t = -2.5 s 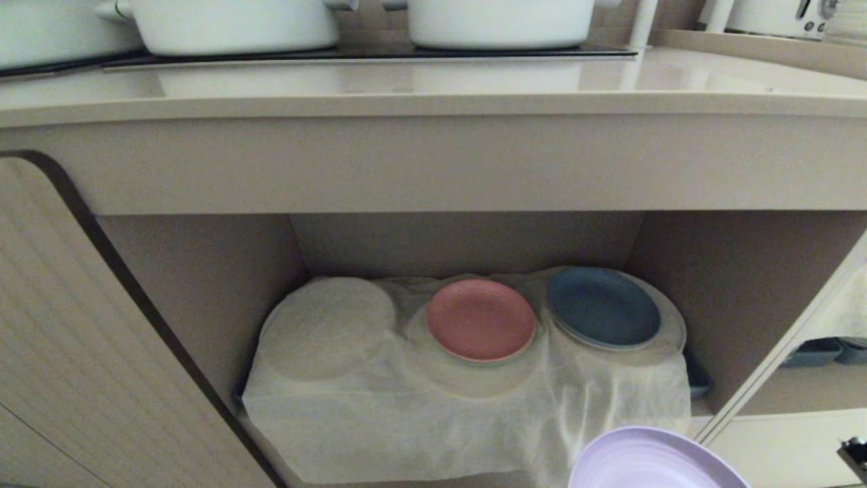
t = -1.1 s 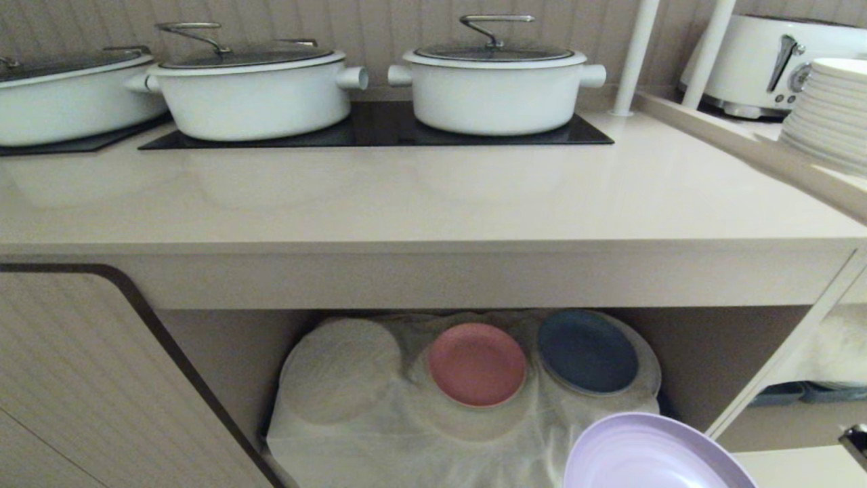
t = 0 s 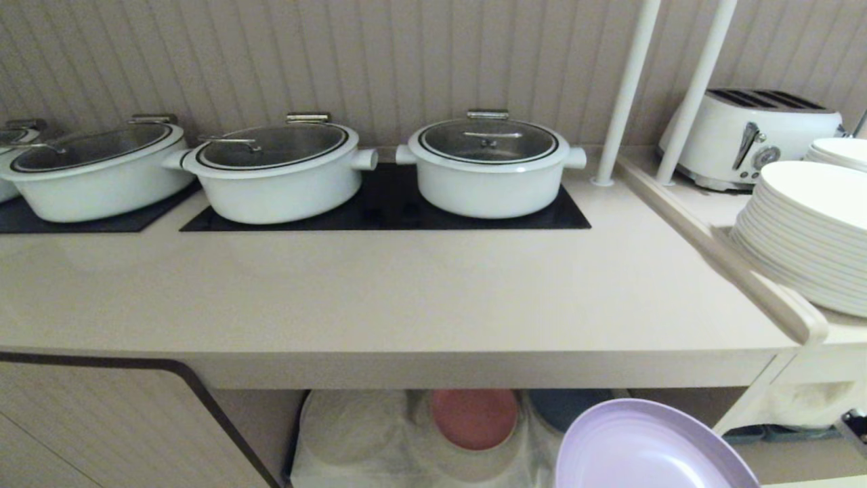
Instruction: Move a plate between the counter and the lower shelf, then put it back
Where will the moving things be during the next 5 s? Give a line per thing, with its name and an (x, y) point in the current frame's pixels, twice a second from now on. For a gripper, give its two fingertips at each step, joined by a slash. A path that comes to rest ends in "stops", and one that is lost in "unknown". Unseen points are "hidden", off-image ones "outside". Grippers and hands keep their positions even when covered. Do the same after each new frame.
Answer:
purple plate: (660, 487) (655, 487) (655, 487) (656, 487) (653, 484) (648, 470) (642, 452) (636, 433) (623, 400) (610, 366) (598, 337)
robot's right gripper: outside outside outside outside outside outside (733, 480)/(737, 481) (714, 446)/(718, 447) (695, 397)/(699, 399) (666, 378)/(669, 379) (656, 353)/(659, 355)

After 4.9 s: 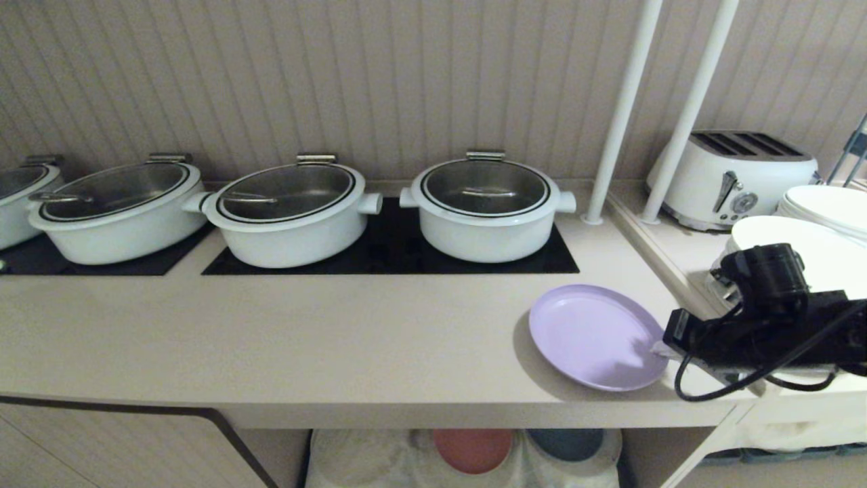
robot's right gripper: (656, 355)/(659, 357) (650, 353)/(653, 356) (648, 354)/(651, 356) (636, 342)/(664, 364) (636, 328)/(679, 362) (653, 338)/(707, 378) (677, 358)/(742, 383) (698, 350)/(738, 363) (739, 344)/(742, 345) (803, 316)/(806, 317) outside

